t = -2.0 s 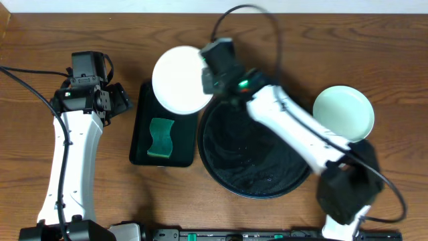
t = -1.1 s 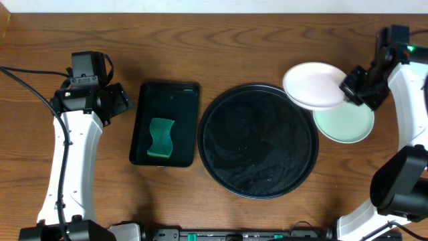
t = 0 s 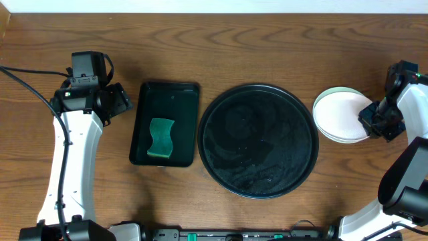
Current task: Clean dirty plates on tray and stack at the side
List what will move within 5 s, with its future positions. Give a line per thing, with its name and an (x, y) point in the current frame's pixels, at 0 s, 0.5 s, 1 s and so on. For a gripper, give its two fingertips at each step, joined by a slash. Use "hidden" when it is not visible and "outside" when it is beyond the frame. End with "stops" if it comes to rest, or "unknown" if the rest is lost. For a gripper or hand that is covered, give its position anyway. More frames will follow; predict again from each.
robot's right gripper: (372, 135)/(372, 136) (357, 131)/(373, 143) (325, 122)/(342, 128) (312, 136)/(318, 137) (313, 138)/(322, 139) (314, 140)/(321, 140) (314, 139)/(320, 140) (314, 138)/(321, 139) (314, 139)/(317, 139) stops

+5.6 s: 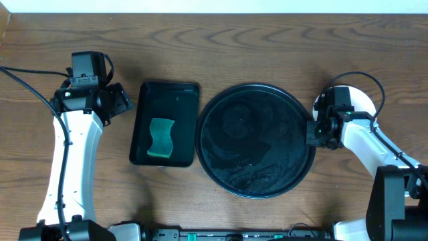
robot's right gripper: (311, 138)/(314, 138) (308, 127)/(319, 129) (302, 103)/(334, 107) (302, 103)/(334, 107) (302, 103)/(334, 107) (313, 93)/(349, 96) (339, 103)/(385, 103) (380, 163)/outside (389, 190)/outside (379, 169)/outside (376, 139)/outside

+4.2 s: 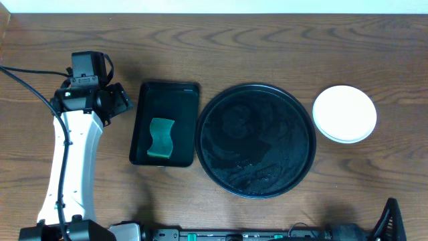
robot's left gripper: (88, 113)/(118, 101) (88, 113)/(118, 101) (88, 113)/(118, 101) (88, 113)/(118, 101) (88, 113)/(118, 101) (88, 113)/(118, 101) (88, 113)/(118, 101) (88, 113)/(118, 101) (88, 113)/(118, 101) (88, 113)/(118, 101) (77, 110)/(109, 94)
robot's right gripper: (394, 196)/outside (374, 153)/outside (374, 137)/outside (343, 128)/(384, 129) (323, 135)/(361, 138) (319, 137)/(358, 137) stops

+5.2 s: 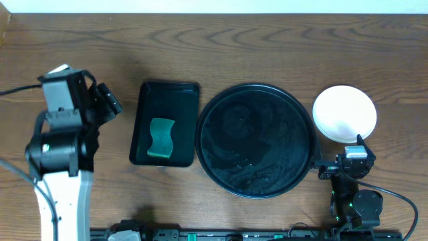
robot's left gripper: (70, 110)/(104, 93) (62, 115)/(98, 96) (65, 131)/(100, 112) (57, 107)/(92, 89) (72, 101)/(108, 98) (83, 123)/(116, 124) (106, 128)/(134, 127) (117, 139)/(147, 136) stops

